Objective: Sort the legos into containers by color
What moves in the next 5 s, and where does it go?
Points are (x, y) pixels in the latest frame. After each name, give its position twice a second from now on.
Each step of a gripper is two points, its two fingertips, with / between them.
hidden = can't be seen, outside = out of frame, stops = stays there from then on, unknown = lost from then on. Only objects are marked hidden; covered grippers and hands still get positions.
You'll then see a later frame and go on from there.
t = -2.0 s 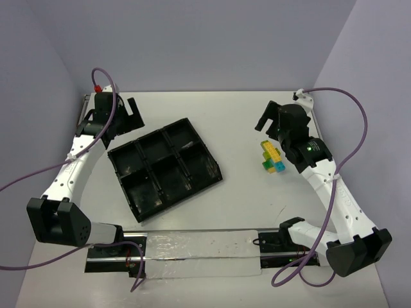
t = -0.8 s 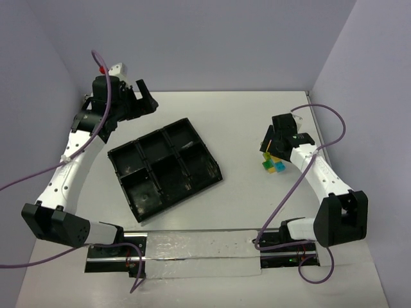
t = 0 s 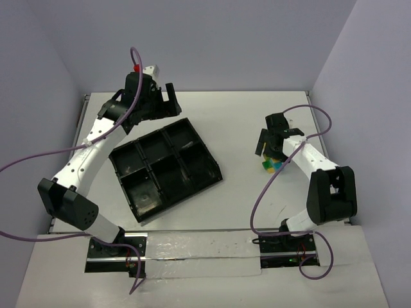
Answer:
long yellow brick: (271, 151) (267, 150) (247, 148) (249, 147) (249, 147) (249, 147) (249, 147) hidden hidden (254, 137) (254, 137)
blue brick: (278, 164) (269, 163) (253, 162) (254, 160) (254, 160) (254, 160) (254, 160) (248, 160) (249, 150) (253, 133) (256, 125)
small square lime brick: hidden hidden (241, 141) (243, 140) (243, 140) (243, 140) (243, 140) hidden hidden (254, 142) (254, 142)
rectangular lime brick: (272, 154) (266, 152) (247, 151) (248, 150) (248, 150) (248, 150) (248, 150) hidden hidden (255, 133) (255, 133)
dark green brick piece: (269, 164) (261, 160) (246, 160) (246, 159) (246, 159) (246, 159) (246, 159) hidden hidden (248, 157) (248, 157)
rounded yellow brick: (270, 168) (262, 166) (248, 165) (248, 164) (248, 164) (248, 164) (248, 164) hidden hidden (247, 163) (247, 163)
robot's left gripper: (159, 113)/(180, 109) (162, 114)/(183, 110) (173, 111)/(194, 110) (191, 112)/(212, 112) (225, 130)/(243, 126) (229, 139)/(248, 134) (215, 120)/(235, 115) (208, 115)/(228, 111) (212, 120)/(231, 117) (226, 136)/(244, 138) (219, 130)/(237, 131)
robot's right gripper: (262, 155)/(281, 160) (257, 152)/(271, 157) (242, 149)/(258, 156) (249, 141)/(268, 149) (277, 136)/(296, 149) (262, 147)/(281, 157) (244, 154)/(263, 158) (233, 161)/(252, 163) (240, 154)/(261, 157) (269, 145)/(290, 155) (262, 145)/(277, 152)

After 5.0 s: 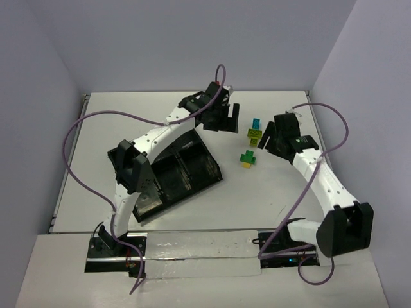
long yellow brick: (254, 137) (254, 137) (254, 137) (244, 136) (233, 135) (230, 136) (232, 137) (229, 135) (224, 130) (215, 127) (193, 111)
blue brick: (256, 125) hidden hidden hidden (227, 119) (228, 120) (230, 121) (227, 119) (221, 116) (212, 113) (189, 97)
small square lime brick: (254, 142) (254, 142) (254, 142) (245, 141) (237, 140) (235, 141) (237, 142) (238, 139) (247, 131) (235, 136) (211, 146)
rectangular lime brick: (255, 133) hidden hidden hidden (230, 129) (231, 131) (233, 131) (231, 130) (225, 127) (217, 124) (195, 107)
robot's left gripper: (218, 130)/(237, 131) (202, 119)/(221, 119) (201, 119)/(221, 120) (190, 114)/(209, 113) (196, 107)/(213, 103) (211, 110)/(224, 101) (221, 126)/(233, 116) (228, 128)/(233, 124) (221, 124)/(226, 120) (215, 123)/(220, 120) (187, 101)/(193, 97)
robot's right gripper: (262, 145)/(277, 152) (249, 142)/(265, 146) (249, 143)/(259, 145) (244, 136)/(251, 138) (229, 142)/(234, 144) (231, 144)/(236, 145) (231, 145)/(237, 145) (232, 144)/(237, 144) (243, 136)/(250, 137) (246, 137)/(254, 138) (206, 152)/(213, 150)

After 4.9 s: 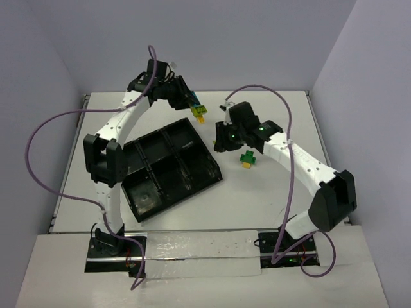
long yellow brick: (198, 113) (181, 105) (181, 111) (183, 114) (186, 117) (188, 118) (185, 120) (179, 118) (169, 109) (171, 109) (173, 109)
blue brick: (193, 99) (176, 90) (177, 94) hidden hidden hidden (181, 105) (175, 103) (165, 93) (166, 93) (168, 93)
small square lime brick: (216, 142) (194, 160) (196, 170) (196, 175) (196, 175) (195, 175) (195, 175) (195, 175) (195, 175) (196, 177) (198, 179)
rectangular lime brick: (199, 110) (182, 100) (183, 106) (185, 109) (188, 111) (190, 112) hidden hidden (198, 144) (196, 151) (195, 159)
robot's left gripper: (194, 106)/(199, 102) (175, 95)/(180, 91) (175, 100)/(180, 96) (182, 106)/(187, 103) (185, 106)/(190, 104) (186, 107)/(190, 104) (186, 111)/(191, 108) (176, 109)/(181, 106) (165, 99)/(170, 96) stops
robot's right gripper: (215, 149)/(222, 147) (192, 163)/(201, 160) (191, 151)/(206, 146) (182, 113)/(202, 107) (179, 120)/(198, 114) (181, 118)/(195, 114) (184, 120)/(198, 117) (192, 124)/(206, 120) (189, 149)/(203, 145) (189, 155)/(203, 150) (191, 154)/(206, 149)

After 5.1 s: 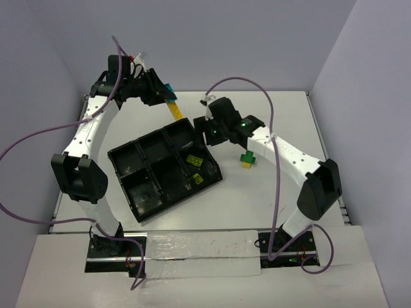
long yellow brick: (173, 109) (191, 119) (191, 119) (191, 119) (190, 119) (192, 122) stops
blue brick: (168, 93) (188, 101) (189, 101) (188, 101) (188, 101) (191, 106) stops
robot's left gripper: (170, 99)/(175, 96) (189, 108)/(193, 105) (190, 107)/(194, 104) (190, 107)/(194, 104) (190, 107)/(194, 104) (184, 105)/(194, 99) (184, 102)/(192, 97) (184, 103)/(193, 97) (186, 104)/(193, 99) (187, 102)/(190, 100) (188, 104)/(190, 101)
robot's right gripper: (196, 143)/(209, 139) (198, 117)/(210, 115) (191, 121)/(208, 117) (186, 125)/(199, 122) (188, 123)/(196, 121) (192, 128)/(199, 126) stops

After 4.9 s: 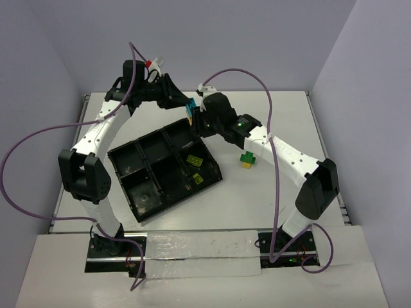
long yellow brick: (192, 123) (191, 123) (195, 130) (182, 117) (173, 124) (177, 138) (183, 136) stops
blue brick: (191, 107) (193, 105) (165, 101) (150, 121) (145, 132) (149, 138) (150, 145) stops
robot's left gripper: (188, 103)/(190, 100) (188, 101)/(190, 99) (156, 98)/(159, 95) (144, 119)/(147, 117) (140, 128)/(144, 126) (142, 134)/(152, 128) (139, 131)/(156, 122) (142, 118)/(161, 110) (149, 122)/(168, 115) (153, 121)/(172, 114) (154, 121)/(173, 114)
robot's right gripper: (191, 130)/(199, 128) (192, 132)/(200, 130) (198, 143)/(205, 141) (180, 127)/(187, 125) (176, 138)/(183, 136) (172, 136)/(184, 133) (193, 122)/(210, 120) (247, 149)/(265, 154) (245, 150)/(259, 154) (243, 153)/(254, 155) (244, 153)/(253, 155)

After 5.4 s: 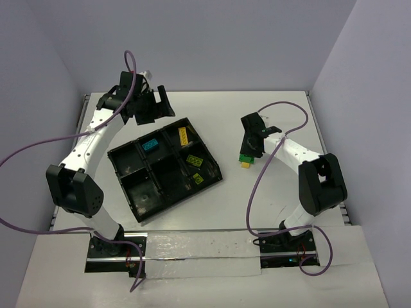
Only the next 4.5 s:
dark green brick piece: (247, 157) (236, 138) (230, 135) (230, 135) (234, 132) (236, 120) stops
rounded yellow brick: (246, 162) (234, 142) (227, 139) (225, 138) (226, 134) (223, 120) stops
robot's left gripper: (155, 120)/(174, 114) (180, 117)/(194, 114) (200, 121)/(210, 114) (199, 123)/(210, 118) (204, 123)/(212, 118) (211, 123)/(214, 114) (215, 121)/(214, 112) (221, 121)/(219, 113) (225, 123)/(225, 116) (225, 121)/(225, 117)
robot's right gripper: (245, 154)/(252, 155) (234, 132)/(241, 133) (227, 134)/(233, 134) (234, 128)/(240, 131) (239, 129)/(241, 133) (240, 116)/(239, 120) stops

